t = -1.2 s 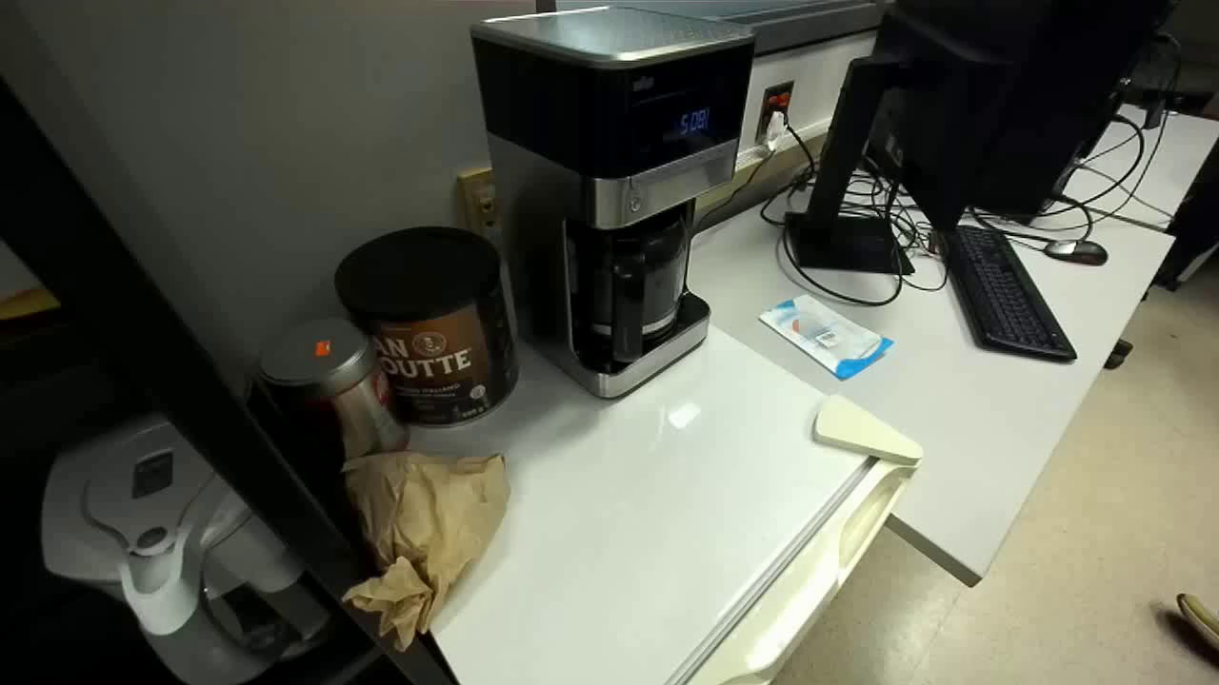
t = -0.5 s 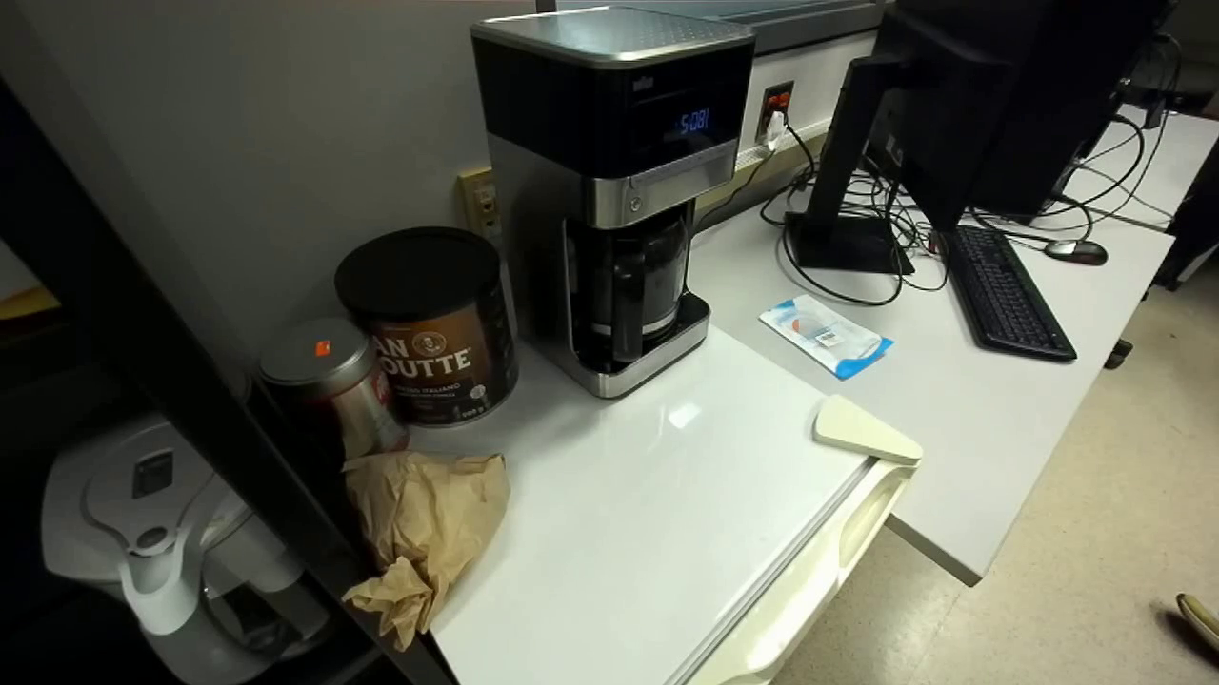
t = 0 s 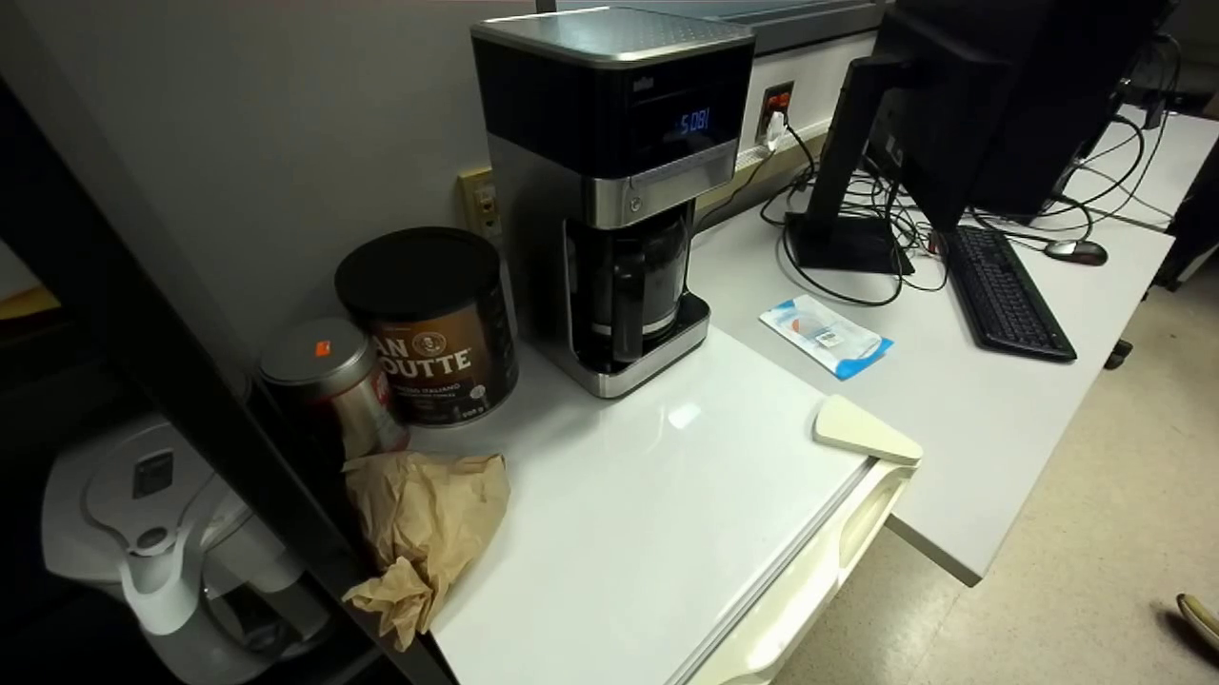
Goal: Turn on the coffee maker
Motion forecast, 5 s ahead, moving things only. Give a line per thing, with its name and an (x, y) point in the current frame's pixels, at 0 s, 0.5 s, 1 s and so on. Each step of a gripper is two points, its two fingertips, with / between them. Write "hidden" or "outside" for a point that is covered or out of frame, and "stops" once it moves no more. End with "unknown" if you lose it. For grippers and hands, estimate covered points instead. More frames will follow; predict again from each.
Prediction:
gripper: outside outside outside (1050, 85)/(1051, 86) (941, 125)/(942, 126) (858, 159)/(859, 160) (806, 180)/(807, 181) (761, 201)/(762, 201) (734, 206)/(735, 207) (690, 191)/(691, 192) (678, 205)/(679, 206)

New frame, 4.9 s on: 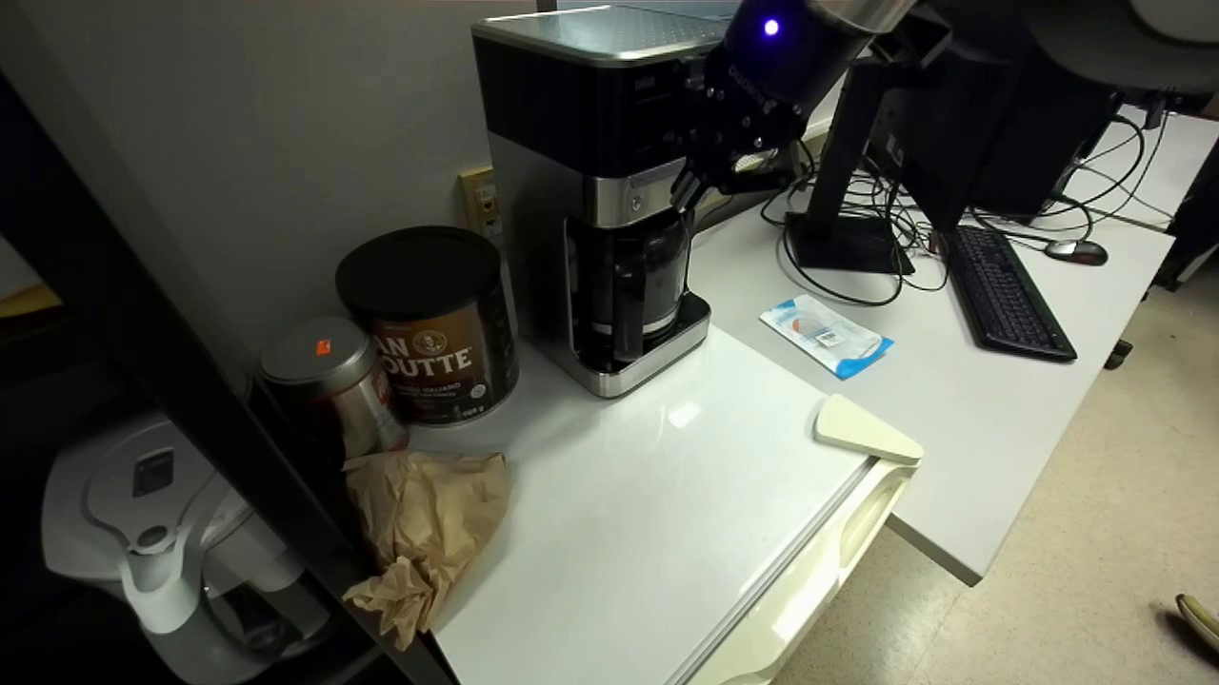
gripper: (680, 203)/(681, 204) (672, 209)/(673, 210) (668, 209)/(669, 210) (668, 215)/(669, 216) (664, 211)/(665, 212) (651, 204)/(652, 205) (641, 213)/(642, 214) (638, 213)/(639, 214) (644, 211)/(645, 212) (705, 221)/(705, 222) (768, 242)/(769, 243)

